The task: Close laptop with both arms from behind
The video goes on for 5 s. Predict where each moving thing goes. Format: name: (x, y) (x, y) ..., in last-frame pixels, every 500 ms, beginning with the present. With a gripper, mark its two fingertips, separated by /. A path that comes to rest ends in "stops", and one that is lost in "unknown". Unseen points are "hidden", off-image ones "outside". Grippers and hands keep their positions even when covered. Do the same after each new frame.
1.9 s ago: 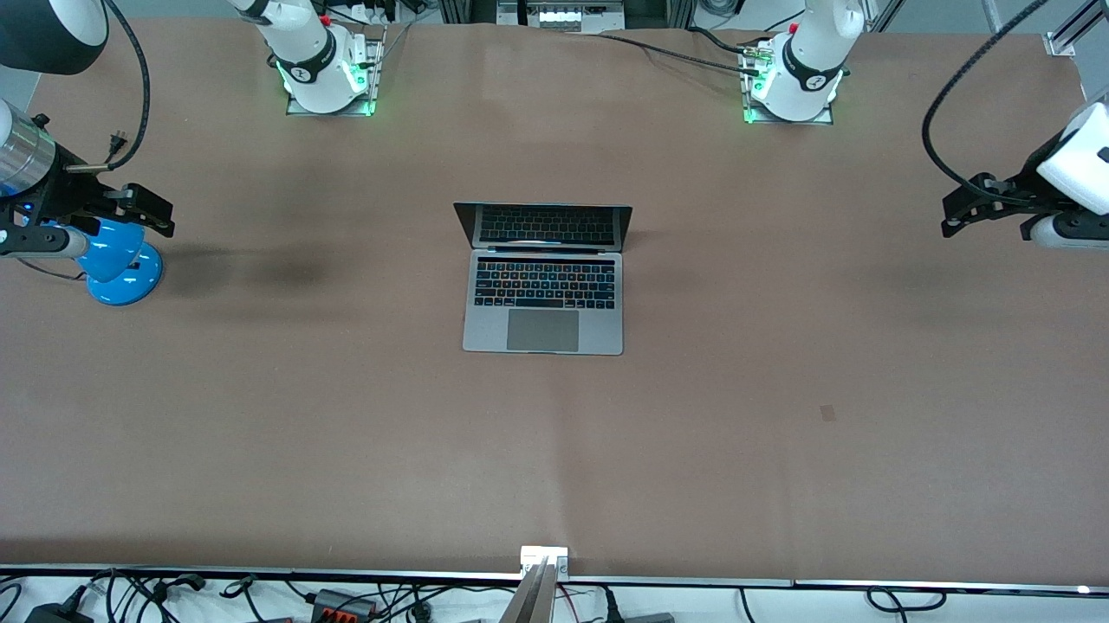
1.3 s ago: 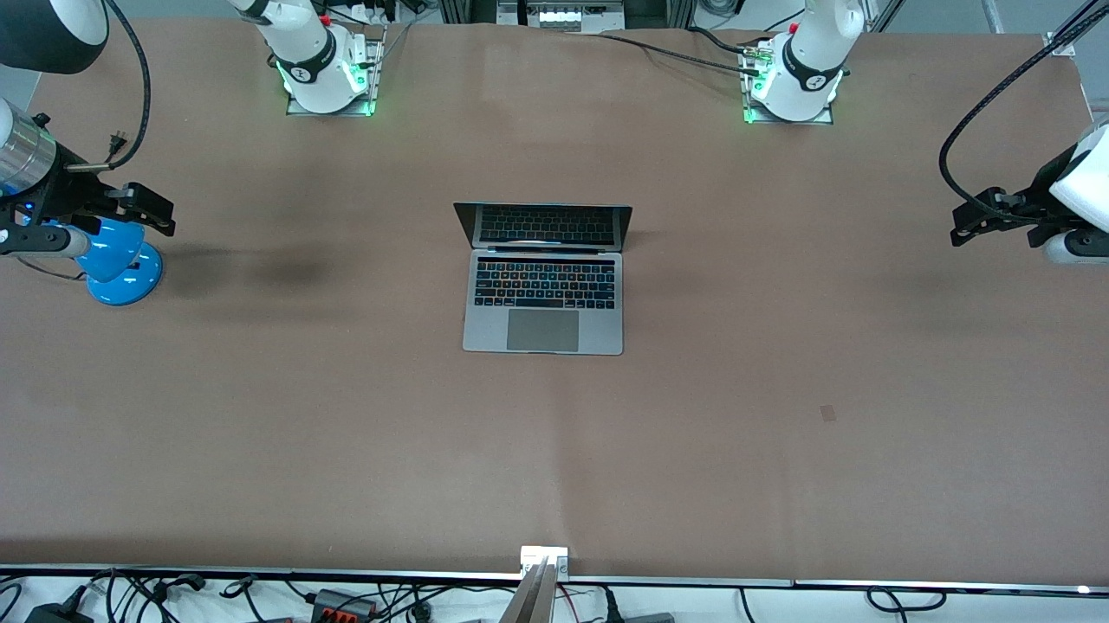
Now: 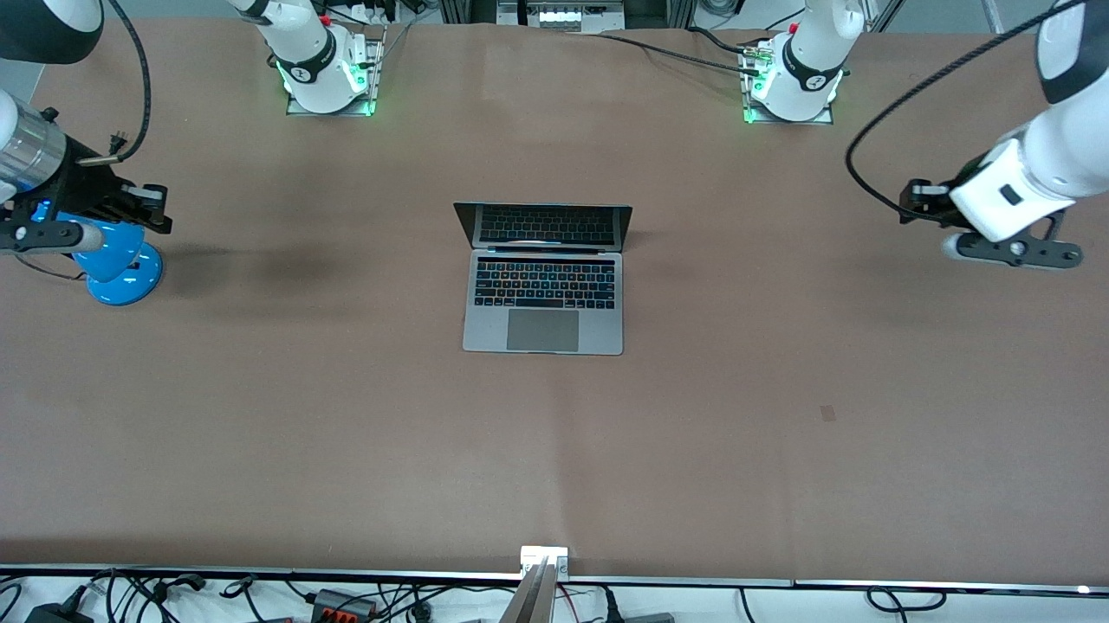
silver laptop: (544, 279) (544, 279) (544, 279) (544, 279) (544, 279) (544, 281) (544, 287) (544, 292) (544, 297) stops
robot's left gripper: (901, 217)/(941, 222) (852, 176)/(856, 177) (749, 147)/(750, 147) (668, 142)/(669, 142) (629, 151)/(630, 152) (604, 176)/(605, 176) (598, 200)/(599, 200) (603, 236)/(604, 236) (603, 260)/(604, 261) (603, 281)/(604, 282) (604, 303)/(605, 303)
robot's right gripper: (166, 228)/(170, 228) (250, 209)/(251, 209) (332, 192)/(333, 192) (433, 170)/(433, 170) (473, 186)/(474, 186) (472, 199)/(472, 199) (476, 216)/(476, 216) (484, 232)/(484, 232) (483, 253)/(484, 253) (482, 272)/(483, 272) (483, 285)/(484, 285)

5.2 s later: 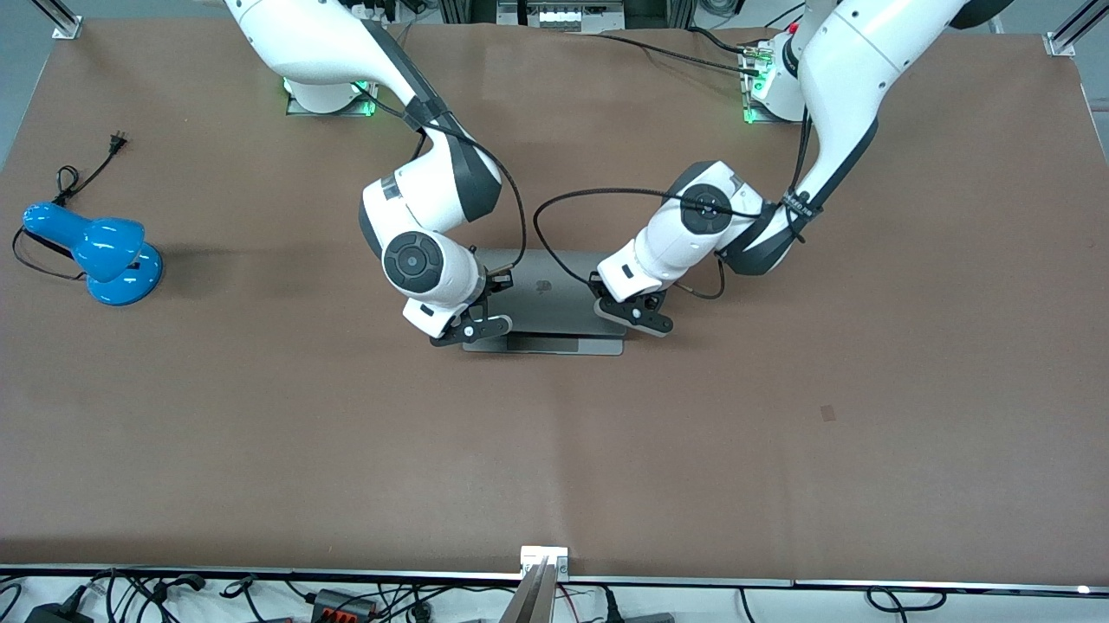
robot's left gripper: (603, 307)/(604, 308) (600, 318)/(601, 319) (602, 323)/(602, 323) (600, 325)/(600, 325) (602, 328)/(603, 328) (630, 316)/(631, 316) (705, 266)/(717, 268) (757, 205)/(817, 206) (837, 201)/(906, 209) (899, 239)/(966, 242) (916, 208)/(987, 209)
robot's right gripper: (485, 290)/(485, 290) (489, 301)/(489, 301) (490, 312)/(490, 312) (490, 316)/(491, 316) (490, 317)/(492, 316) (471, 328)/(505, 322) (420, 336)/(471, 330) (332, 335)/(390, 335) (235, 341)/(294, 347) (127, 338)/(186, 340) (87, 296)/(154, 296)

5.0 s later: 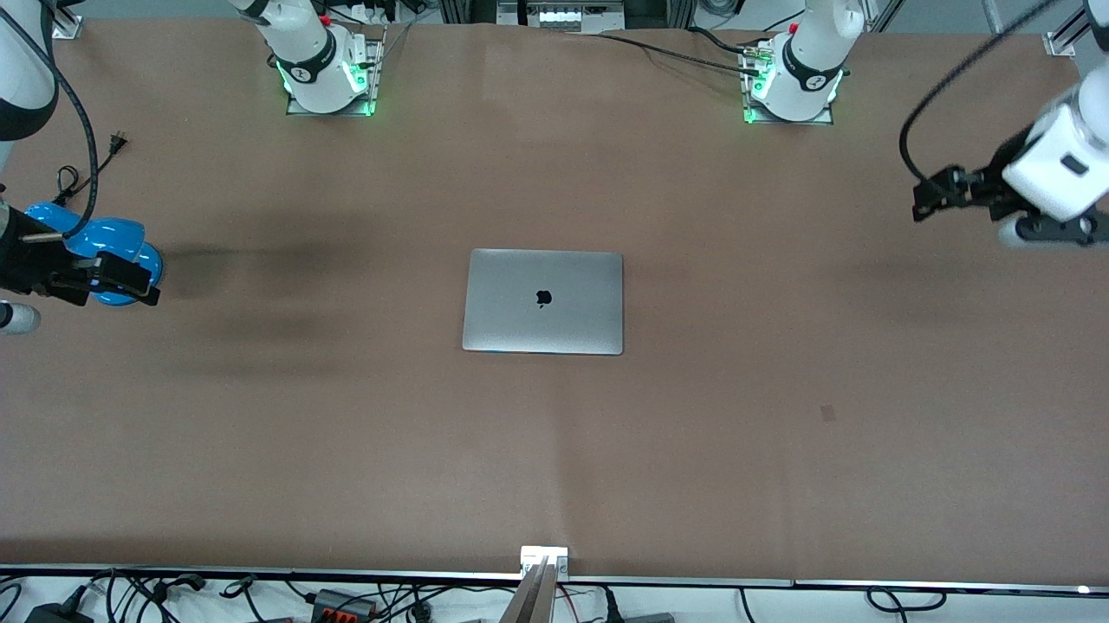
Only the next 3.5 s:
robot's right gripper: (88, 298)/(154, 298) (96, 250)/(163, 251) (107, 229)/(173, 230) (103, 229)/(169, 230) (104, 228)/(170, 229) (106, 217)/(171, 218) (104, 212)/(170, 213) (102, 195)/(167, 197)

